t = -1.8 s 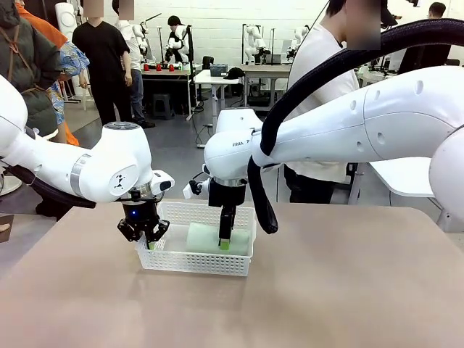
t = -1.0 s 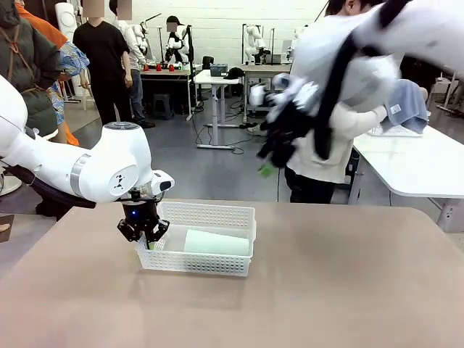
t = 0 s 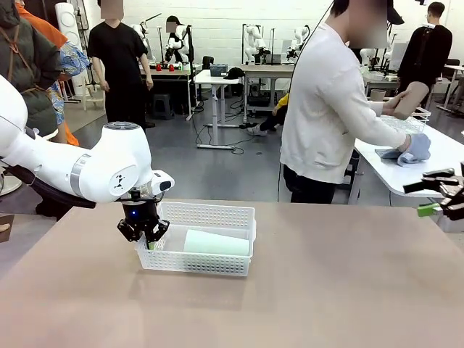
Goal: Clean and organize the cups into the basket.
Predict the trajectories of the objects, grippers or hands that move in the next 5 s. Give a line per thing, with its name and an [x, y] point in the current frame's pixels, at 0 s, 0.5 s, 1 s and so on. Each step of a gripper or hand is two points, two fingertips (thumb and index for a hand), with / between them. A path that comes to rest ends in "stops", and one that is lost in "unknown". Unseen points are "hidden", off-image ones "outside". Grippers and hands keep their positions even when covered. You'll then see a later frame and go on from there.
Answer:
brown cup: [410, 100] [397, 118] [358, 216] [363, 235] [365, 242] [365, 242] [365, 242] [362, 242] [358, 241] [355, 241] [353, 241]
brown cup: [376, 104] [376, 104] [376, 104] [376, 104] [376, 104] [376, 104] hidden hidden hidden [389, 97] [405, 100]
blue towel: [407, 150] [405, 157] [405, 157] [405, 157] [405, 157] [406, 159] [396, 108] [395, 108] [396, 122] [401, 125] [404, 116]
hand on the left: [413, 140]/[420, 150] [405, 124]/[405, 130] [344, 212]/[344, 233] [347, 221]/[338, 245] [391, 173]/[393, 187] [420, 150]/[425, 158] [416, 104]/[421, 102] [410, 103]/[417, 102] [404, 114]/[412, 116] [400, 118]/[409, 120] [398, 113]/[408, 113]
hand on the right: [406, 93]/[410, 102] [390, 109]/[396, 112] [384, 146]/[397, 144] [384, 146]/[397, 145] [381, 147]/[392, 147] outside [388, 85]/[397, 84] outside outside outside [401, 88]/[408, 91]
robot's right gripper: [409, 193]/[421, 214] [421, 201]/[433, 222] [419, 201]/[430, 222] [419, 201]/[430, 222] [419, 201]/[430, 222] [409, 215]/[421, 236] [392, 228]/[402, 248] [379, 232]/[389, 252] [364, 234]/[374, 254] [358, 236]/[369, 256] [347, 239]/[360, 260]

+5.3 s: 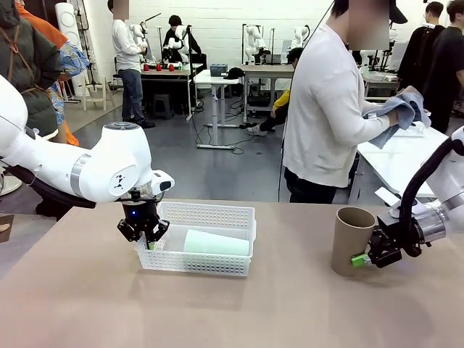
brown cup: [352, 241] [349, 240] [366, 204] [383, 171] [390, 158] [344, 157] [280, 156] [260, 167] [241, 177] [225, 186] [223, 191]
brown cup: [407, 104] [407, 107] [406, 111] [404, 113] [403, 114] hidden hidden hidden hidden hidden hidden
blue towel: [399, 116] [400, 120] [400, 122] [399, 123] [399, 122] [397, 122] [394, 123] [388, 126] [382, 130] [376, 133] [374, 133]
hand on the left: [398, 111]/[407, 112] [400, 116]/[408, 118] [397, 116]/[405, 118] [393, 118]/[402, 120] [392, 120]/[400, 122] [392, 120]/[401, 122] [394, 120]/[402, 122] outside outside outside outside
hand on the right: [405, 91]/[412, 94] [405, 94]/[410, 99] [404, 98]/[410, 102] [404, 101]/[410, 105] [403, 102]/[409, 106] outside outside outside outside outside outside
robot's right gripper: [339, 242]/[352, 263] [334, 253]/[337, 257] [343, 227]/[353, 241] [369, 170]/[378, 177] [371, 171]/[379, 178] [354, 173]/[362, 181] [276, 176]/[275, 181] [250, 185]/[247, 192] [236, 188]/[233, 198] [234, 194]/[232, 204] [231, 200]/[230, 210]

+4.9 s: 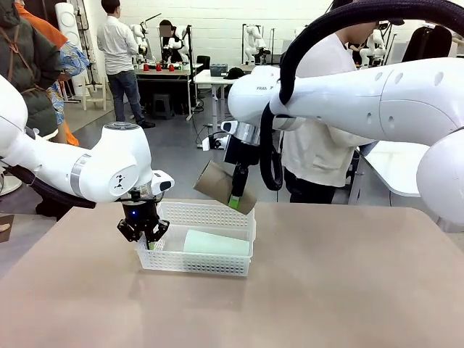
brown cup: [225, 188] [217, 205] [220, 211] [220, 218] [220, 225] stops
blue towel: [374, 133] hidden hidden hidden hidden hidden [385, 140] [381, 140] [386, 142] [395, 140] [405, 138]
hand on the left: outside outside outside outside outside outside [397, 116]/[402, 120] outside [393, 120]/[399, 125] [405, 122]/[411, 128] [416, 124]/[423, 130]
hand on the right: outside outside outside outside outside outside [397, 104]/[407, 109] outside [390, 105]/[394, 114] [396, 100]/[399, 111] [402, 95]/[404, 108]
robot's right gripper: [233, 197]/[231, 207] [226, 210]/[224, 223] [230, 216]/[227, 230] [230, 216]/[227, 231] [228, 214]/[225, 230] [232, 189]/[228, 206] [286, 169]/[283, 186] [356, 180]/[365, 201] [389, 205]/[401, 224] [396, 206]/[407, 224] [395, 206]/[407, 224]

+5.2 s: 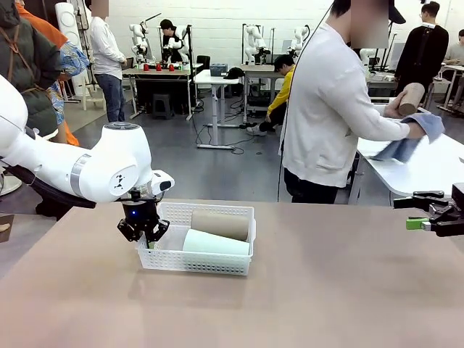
brown cup: [410, 99] [391, 150] [372, 200] [360, 243] stops
blue towel: [408, 137] [411, 144] [413, 151] [415, 157] [415, 157] [415, 157] [407, 142] [399, 127] [397, 129] [404, 159] [404, 160]
hand on the left: [420, 125]/[428, 131] [392, 164]/[397, 178] [364, 204]/[366, 225] [345, 239]/[344, 266] [345, 221]/[336, 246] [416, 136]/[418, 143] [423, 117]/[427, 124] [430, 99]/[437, 105] [439, 94]/[447, 101] outside [392, 168]/[398, 176]
hand on the right: [405, 93]/[406, 107] [399, 111]/[405, 121] [394, 130]/[404, 134] [390, 144]/[405, 145] [389, 144]/[402, 145] outside outside outside [397, 83]/[400, 87] outside outside
robot's right gripper: [395, 206]/[407, 224] [395, 206]/[407, 224] [395, 206]/[407, 224] [395, 206]/[407, 224] [395, 206]/[407, 224] [393, 219]/[404, 241] [380, 237]/[392, 259] [366, 240]/[380, 261] [353, 241]/[370, 263] [346, 242]/[363, 262] [347, 251]/[350, 255]

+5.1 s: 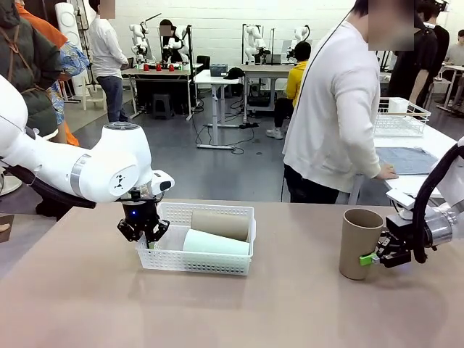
brown cup: [360, 244] [370, 207] [393, 159] [374, 159] [354, 160] [285, 164] [243, 174] [233, 188] [228, 201] [225, 213] [220, 221]
blue towel: [404, 160] [393, 151] [395, 154] [397, 156] stops
hand on the left: [392, 168]/[398, 176] [404, 142]/[406, 150] outside outside outside [436, 146]/[441, 150] [424, 153]/[433, 159] [415, 162]/[428, 170] [415, 170]/[429, 178] [415, 177]/[430, 185] [415, 177]/[430, 185]
robot's right gripper: [347, 248]/[356, 258] [357, 207]/[369, 219] [374, 163]/[386, 174] [373, 167]/[385, 177] [349, 168]/[360, 179] [268, 167]/[268, 170] [243, 183]/[238, 190] [238, 193]/[233, 207] [233, 207]/[229, 221] [231, 211]/[226, 226] [231, 203]/[226, 219]

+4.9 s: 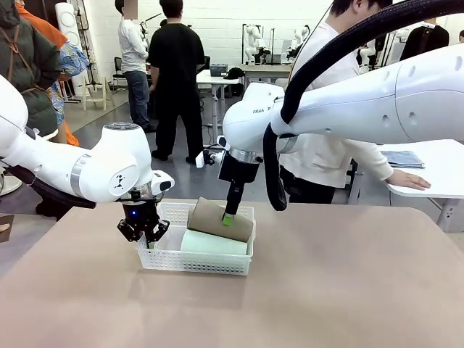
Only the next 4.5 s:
robot's right gripper: [231, 206]/[226, 222] [244, 166]/[239, 179] [320, 134]/[328, 148] [377, 158]/[398, 175] [383, 169]/[402, 186] [382, 167]/[401, 184] [382, 167]/[401, 184] [382, 167]/[401, 184] [407, 169]/[422, 158] [454, 196]/[457, 162]

